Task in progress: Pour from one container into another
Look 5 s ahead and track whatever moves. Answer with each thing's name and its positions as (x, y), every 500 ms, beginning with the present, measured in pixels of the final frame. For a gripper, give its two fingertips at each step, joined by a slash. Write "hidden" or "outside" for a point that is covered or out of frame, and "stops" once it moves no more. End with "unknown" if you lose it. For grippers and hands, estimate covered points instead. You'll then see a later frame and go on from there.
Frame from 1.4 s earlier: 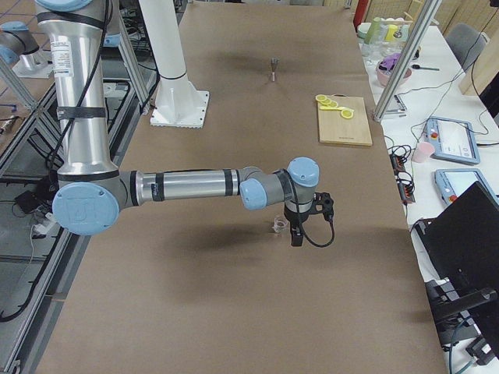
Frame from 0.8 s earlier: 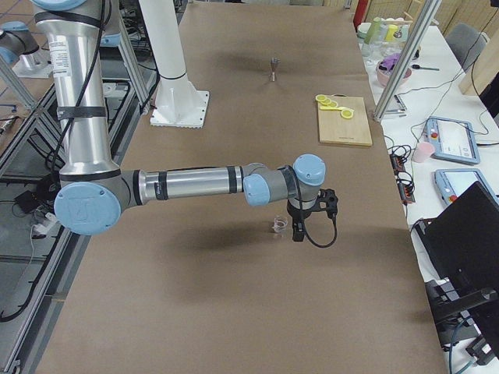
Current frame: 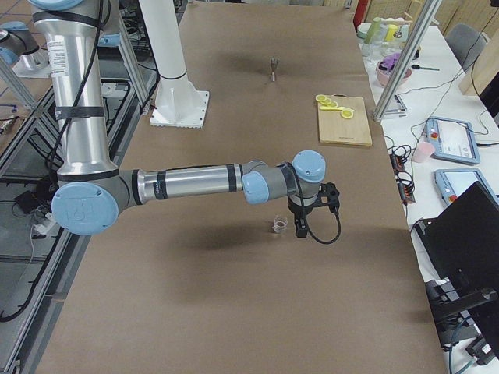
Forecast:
robot's left gripper: outside outside outside outside outside (295, 2)/(294, 7) (291, 13)/(289, 19) (286, 23)/(285, 30) (278, 34)/(277, 42) (269, 44)/(268, 52) (266, 54)/(265, 62)
robot's right gripper: (295, 210)/(299, 234) (291, 214)/(300, 237) (289, 214)/(302, 235) (291, 217)/(307, 236) (287, 218)/(306, 235) (275, 224)/(297, 237) (273, 230)/(297, 240) (268, 230)/(292, 242) (275, 226)/(297, 241) (280, 225)/(302, 240) (274, 223)/(296, 237)

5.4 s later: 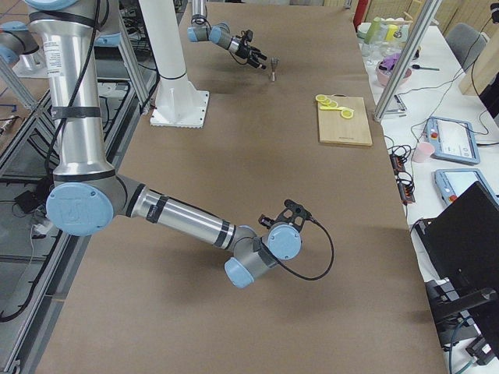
robot's left gripper: (267, 60)/(266, 68) (267, 65)/(266, 74) (267, 68)/(266, 76) (269, 66)/(268, 74) (271, 67)/(270, 75) (271, 67)/(271, 75) (273, 66)/(273, 74) (274, 65)/(274, 74) (276, 65)/(276, 74) stops
robot's right gripper: (269, 222)/(290, 236) (266, 227)/(287, 241) (273, 231)/(293, 245) (277, 222)/(296, 237) (274, 219)/(293, 233) (269, 217)/(288, 231) (269, 218)/(288, 231) (273, 217)/(291, 231) (272, 215)/(290, 229) stops

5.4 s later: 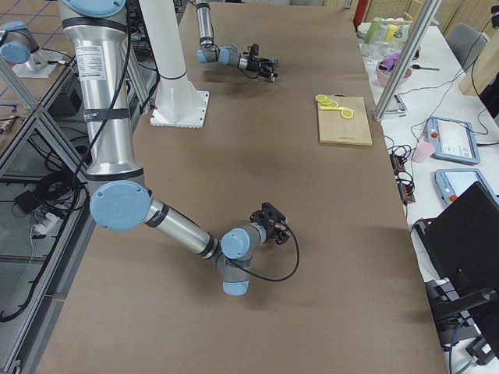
small clear glass cup: (280, 224) (281, 226) (283, 226) (283, 225) (290, 211) (300, 189) (310, 166) (311, 150) (310, 134) (309, 123) (308, 119)
steel jigger: (274, 69) (274, 69) (274, 69) (274, 68) (280, 67) (289, 66) (297, 66) (302, 71) (305, 77) (307, 80) hidden
robot's left gripper: (277, 67)/(277, 76) (278, 68)/(278, 75) (279, 71)/(279, 73) (279, 71)/(280, 73) (280, 69)/(280, 70) (288, 66)/(288, 68) (303, 67)/(303, 69) (310, 76)/(310, 78) (311, 81)/(311, 84) (311, 82)/(311, 86) (312, 84)/(311, 88)
robot's right gripper: (270, 216)/(286, 230) (273, 216)/(288, 229) (277, 217)/(288, 226) (278, 217)/(287, 225) (284, 207)/(293, 215) (302, 186)/(310, 194) (313, 158)/(321, 166) (314, 138)/(321, 145) (313, 124)/(320, 131) (310, 116)/(316, 123) (306, 110)/(313, 117)

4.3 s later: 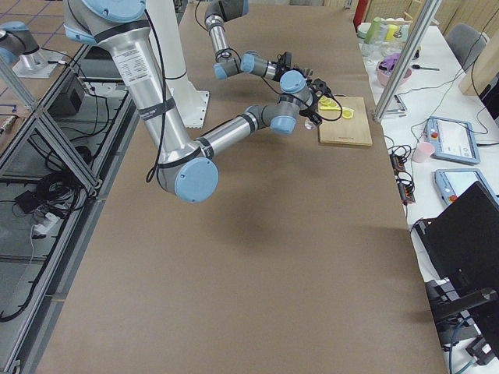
small clear glass cup: (310, 124) (308, 121) (307, 117) (306, 114) (307, 108) (310, 102) (317, 96) (319, 92) (318, 90) (313, 90) (309, 90)
robot's right gripper: (311, 118)/(317, 125) (307, 112)/(314, 119) (305, 109)/(312, 115) (307, 108)/(313, 115) (308, 100)/(315, 106) (309, 97)/(317, 102) (316, 93)/(324, 98) (320, 88)/(328, 93) (317, 84)/(325, 89) (310, 85)/(318, 90) (305, 88)/(314, 92)

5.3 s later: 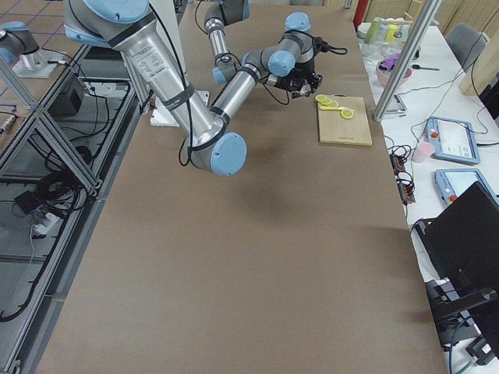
small clear glass cup: (306, 90) (307, 88) (307, 87) (311, 86) (313, 84) (315, 80) stops
robot's right gripper: (304, 89)/(313, 93) (304, 88)/(312, 92) (304, 88)/(313, 92) (305, 89)/(315, 93) (310, 85)/(320, 89) (312, 82)/(321, 86) (311, 82)/(321, 85) (310, 81)/(320, 84) stops

